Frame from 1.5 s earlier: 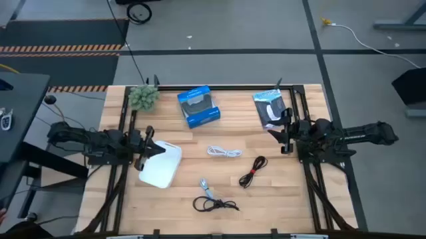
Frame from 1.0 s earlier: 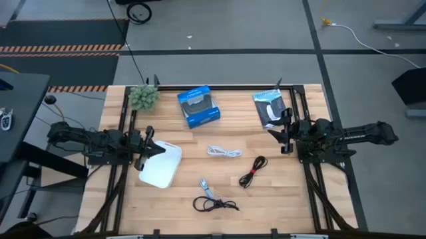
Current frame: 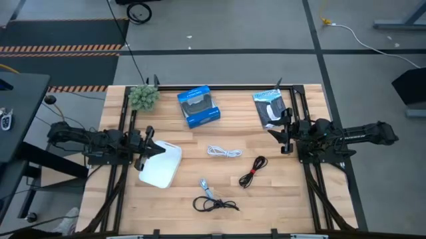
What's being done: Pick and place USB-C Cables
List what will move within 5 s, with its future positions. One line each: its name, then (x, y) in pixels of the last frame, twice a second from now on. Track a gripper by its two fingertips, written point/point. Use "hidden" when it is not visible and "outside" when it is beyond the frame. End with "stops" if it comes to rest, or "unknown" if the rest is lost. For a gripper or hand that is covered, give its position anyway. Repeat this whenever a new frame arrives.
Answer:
robot's left gripper: (166, 150)/(165, 151) (166, 150)/(165, 151) (166, 150)/(165, 151) (166, 150)/(165, 151) (165, 150)/(164, 151) (165, 143)/(165, 144) (178, 153)/(178, 153) (198, 159)/(198, 160) (215, 159)/(215, 161) (226, 151)/(227, 160) (227, 146)/(227, 155)

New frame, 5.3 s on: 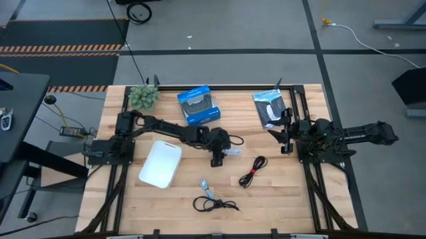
white coiled cable: (224, 152) hidden hidden (202, 148) (178, 153) (169, 157) (164, 159) (162, 159) stops
robot's left gripper: (226, 149)/(226, 157) (225, 151)/(225, 156) (225, 148)/(225, 150) (204, 149)/(206, 151) (177, 156)/(179, 159) (168, 158)/(170, 160) (160, 159)/(162, 161) (155, 160)/(160, 163) (153, 158)/(161, 164) (153, 161)/(160, 166) (165, 162)/(171, 168)

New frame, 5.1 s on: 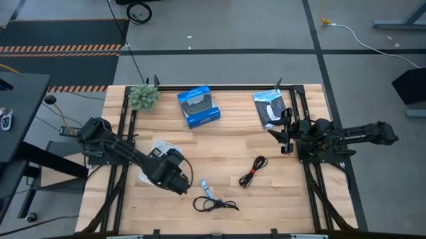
robot's left gripper: (170, 162)/(176, 168) (200, 169)/(203, 177) (217, 177)/(218, 185) (220, 190)/(221, 199) (204, 186)/(204, 195) (206, 185)/(203, 193) (210, 186)/(205, 195) (208, 186)/(205, 193) (206, 186)/(203, 191) (204, 186)/(203, 187) (205, 183)/(205, 183)

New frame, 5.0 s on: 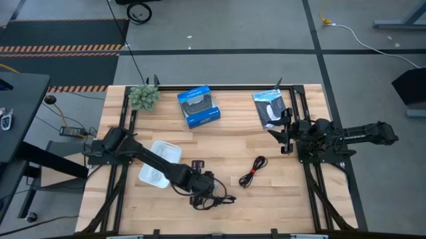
robot's left gripper: (205, 183)/(205, 183) (202, 175)/(202, 175) (181, 165)/(181, 165) (166, 162)/(166, 162) (165, 164)/(165, 164) (167, 162)/(169, 163) (171, 162)/(174, 164) (184, 162)/(187, 164) (204, 167)/(206, 170) (226, 170)/(227, 174) (241, 175)/(241, 184)

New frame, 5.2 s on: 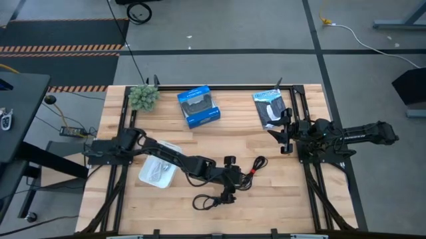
black cable with red tie: (253, 172) (253, 172) (249, 169) (242, 163) (234, 158) (218, 154) (194, 150) (180, 146) (166, 154) (162, 161) (164, 166)
robot's left gripper: (242, 177)/(242, 187) (246, 181)/(244, 191) (244, 178)/(244, 185) (244, 178)/(244, 179) (233, 167)/(233, 168) (212, 161)/(212, 161) (190, 159)/(190, 160) (174, 154)/(175, 155) (162, 160)/(163, 161) (160, 166)/(160, 167) (163, 174)/(164, 175)

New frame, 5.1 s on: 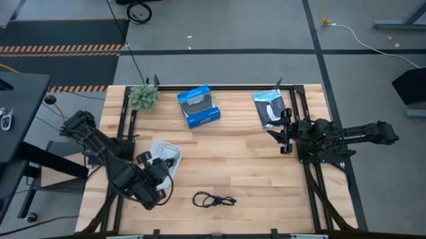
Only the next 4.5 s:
black looped cable: (214, 200) (214, 200) (214, 200) (214, 200) (214, 200) (214, 200) (214, 200) (214, 193) (200, 176) (181, 162)
robot's left gripper: (163, 174)/(163, 176) (159, 177)/(162, 184) (162, 184)/(164, 191) (160, 184)/(162, 190) (189, 190)/(191, 197) (210, 192)/(211, 206) (210, 189)/(210, 201) (209, 193)/(209, 195) (195, 178)/(195, 178) (170, 162)/(170, 162)

